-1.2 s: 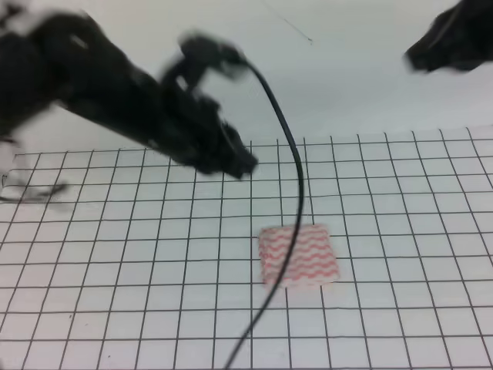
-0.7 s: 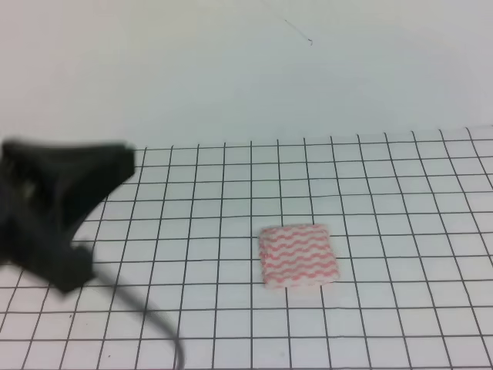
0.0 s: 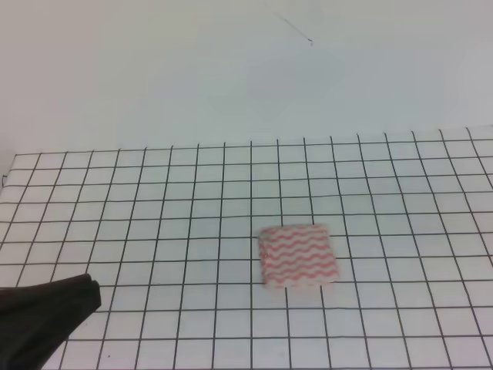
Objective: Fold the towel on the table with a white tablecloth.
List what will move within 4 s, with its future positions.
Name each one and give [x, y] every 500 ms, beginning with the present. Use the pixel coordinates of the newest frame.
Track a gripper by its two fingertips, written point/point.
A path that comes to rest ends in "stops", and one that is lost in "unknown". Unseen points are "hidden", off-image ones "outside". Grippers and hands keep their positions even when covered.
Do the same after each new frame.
robot's left gripper: [84, 260]/[85, 260] [59, 265]/[59, 265] outside outside stops

